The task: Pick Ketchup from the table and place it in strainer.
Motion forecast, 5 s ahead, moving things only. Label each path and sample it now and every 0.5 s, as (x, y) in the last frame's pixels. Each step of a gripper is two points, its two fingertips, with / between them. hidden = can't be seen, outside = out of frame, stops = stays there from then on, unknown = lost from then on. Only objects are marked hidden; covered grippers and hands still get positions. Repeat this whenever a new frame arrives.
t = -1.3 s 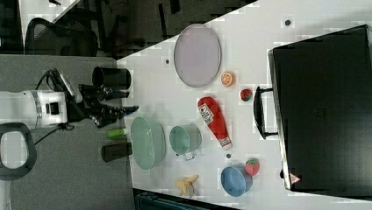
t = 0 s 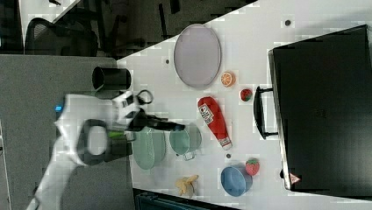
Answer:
red ketchup bottle: (214, 121) (214, 121) (213, 121) (212, 122) (197, 118) (176, 124) (152, 134) (127, 145) (128, 146) (145, 144) (148, 143)
robot gripper: (184, 128)/(169, 121) (198, 116)/(187, 112) (211, 114)/(202, 112) (223, 120)/(213, 118) (210, 118)/(200, 115) (188, 124)/(179, 122) (163, 134)/(155, 133) (139, 145)/(131, 145) (136, 149)/(129, 149) (145, 149)/(138, 148) (150, 146)/(141, 136)

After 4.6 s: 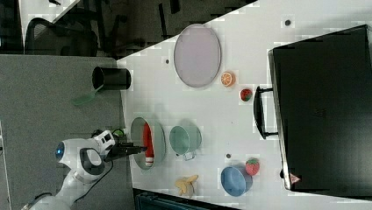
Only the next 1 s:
robot gripper: (146, 149)/(139, 148) (150, 146)/(141, 135) (154, 142)/(142, 121)

